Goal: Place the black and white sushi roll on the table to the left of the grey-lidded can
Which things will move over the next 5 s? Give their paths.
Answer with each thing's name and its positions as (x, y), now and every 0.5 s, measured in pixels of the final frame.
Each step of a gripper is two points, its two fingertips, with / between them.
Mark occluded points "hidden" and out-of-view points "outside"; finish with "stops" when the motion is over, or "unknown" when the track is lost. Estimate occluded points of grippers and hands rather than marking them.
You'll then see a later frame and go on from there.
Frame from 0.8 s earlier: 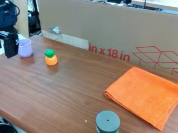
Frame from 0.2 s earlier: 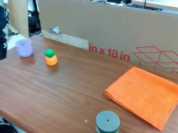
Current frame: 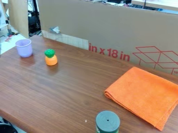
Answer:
black and white sushi roll: hidden hidden hidden hidden hidden hidden hidden (35, 68) (49, 83) (66, 100) (69, 105)
black robot gripper: outside outside outside outside outside outside (3, 57)/(0, 53) (33, 73)/(26, 68) (53, 91)/(44, 85) (70, 109)/(61, 102) (72, 107)/(60, 97)

